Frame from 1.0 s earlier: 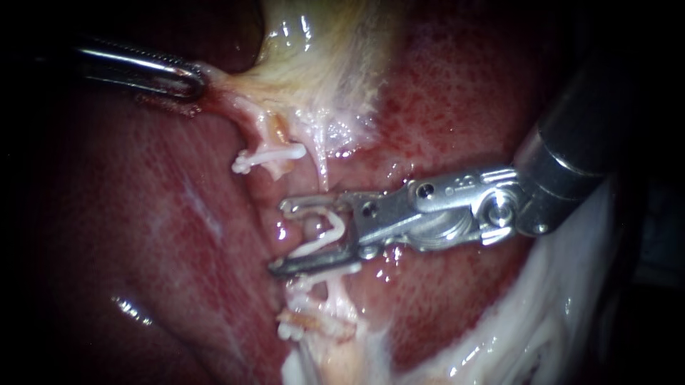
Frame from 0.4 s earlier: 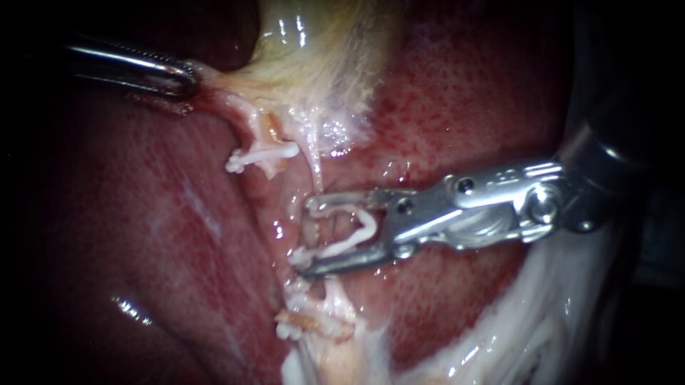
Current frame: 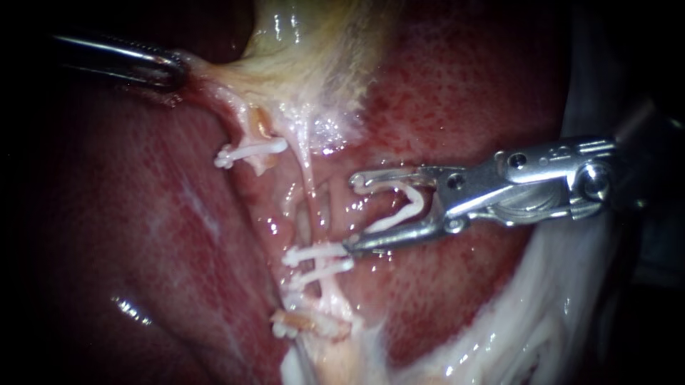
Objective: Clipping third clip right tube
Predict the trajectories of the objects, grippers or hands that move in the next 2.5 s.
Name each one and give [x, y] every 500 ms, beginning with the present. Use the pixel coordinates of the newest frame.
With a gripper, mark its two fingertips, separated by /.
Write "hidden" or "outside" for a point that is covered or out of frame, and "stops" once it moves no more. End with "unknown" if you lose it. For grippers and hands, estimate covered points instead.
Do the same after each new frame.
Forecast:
white surgical clip: [392, 205] [374, 205] [346, 212] [310, 216] [312, 199] [307, 191]
right gripper: [353, 181]/[346, 245] [340, 183]/[332, 244] [316, 191]/[300, 250] [270, 197]/[270, 247] [268, 184]/[271, 225] [262, 185]/[265, 209]

